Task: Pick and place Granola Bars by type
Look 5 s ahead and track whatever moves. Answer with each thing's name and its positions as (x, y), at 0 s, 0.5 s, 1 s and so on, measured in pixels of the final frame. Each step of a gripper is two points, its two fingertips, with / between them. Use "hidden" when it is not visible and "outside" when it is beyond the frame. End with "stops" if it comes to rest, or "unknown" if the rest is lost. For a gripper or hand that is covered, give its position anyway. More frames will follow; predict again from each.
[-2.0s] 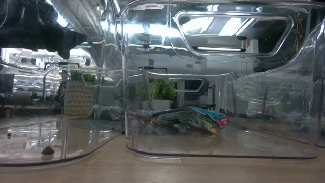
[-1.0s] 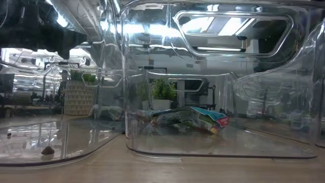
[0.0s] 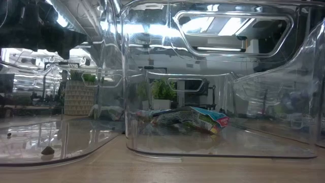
robot's right gripper: outside (323, 91)/outside (319, 81)/(322, 91) (291, 58)/(291, 67) (282, 61)/(278, 69) (252, 51)/(252, 63) (202, 7)/(204, 21) (192, 18)/(195, 28) (183, 48)/(185, 56) (169, 48)/(170, 53) (173, 73)/(176, 75)

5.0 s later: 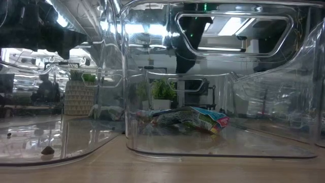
blue granola bar with red end: (169, 113) (169, 113) (169, 113) (169, 113) (169, 113) (170, 112) (177, 106) (180, 86) (178, 68) hidden hidden
robot's right gripper: (173, 73)/(176, 75) (172, 95)/(177, 96) (171, 104)/(176, 103) (173, 109)/(179, 107) (172, 109)/(176, 108) (174, 110)/(175, 110) (182, 103)/(182, 103) (181, 84)/(181, 84) (180, 46)/(180, 46) (187, 1)/(187, 1) outside

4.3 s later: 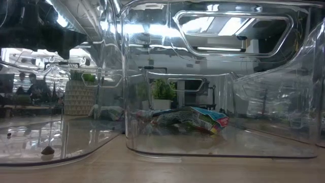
blue granola bar with red end: hidden hidden hidden hidden hidden (189, 32) (200, 73) (215, 90) (215, 118) (214, 118) (211, 118)
robot's right gripper: (184, 13)/(184, 13) outside outside outside (201, 5)/(201, 5) (186, 33)/(186, 33) (195, 71)/(195, 71) (206, 87)/(206, 88) (193, 72)/(197, 76) (203, 46)/(206, 49) (215, 19)/(216, 22)

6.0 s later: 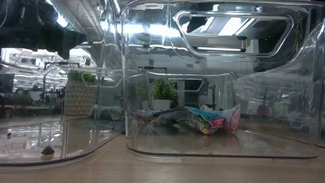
blue Quaker Chewy granola bar: (154, 114) (154, 114) (154, 114) (154, 114) (154, 114) (154, 114) (157, 113) (161, 105) (164, 87) (170, 62) (177, 45)
robot's right gripper: (184, 27)/(184, 30) (170, 49)/(171, 53) (166, 72)/(168, 75) (165, 87)/(168, 91) (164, 109)/(167, 109) (165, 112)/(169, 110) (168, 116)/(169, 116) (163, 106)/(163, 106) (163, 84)/(163, 85) (169, 65)/(169, 65) (181, 25)/(181, 26)

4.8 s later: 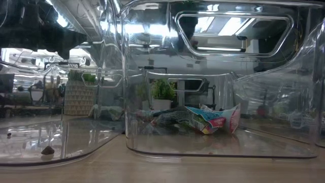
blue Quaker Chewy granola bar: (177, 45) hidden hidden hidden hidden (198, 19) (208, 44) (218, 68) (222, 102) (223, 126) (223, 126)
robot's right gripper: (177, 49)/(177, 49) outside outside outside outside (197, 31)/(196, 32) (212, 76)/(212, 76) (214, 86)/(213, 87) (214, 73)/(208, 75) (192, 11)/(190, 20) (175, 25)/(175, 31)

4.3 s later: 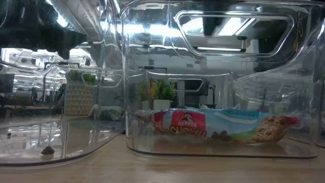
robot's right gripper: (202, 35)/(198, 42) (180, 13)/(180, 21) (184, 35)/(180, 41) (204, 74)/(198, 77) (194, 93)/(187, 93) (190, 102)/(182, 102) (193, 109)/(180, 108) (193, 113)/(184, 112) (188, 112)/(188, 112) (181, 99)/(181, 99) (170, 73)/(170, 73)

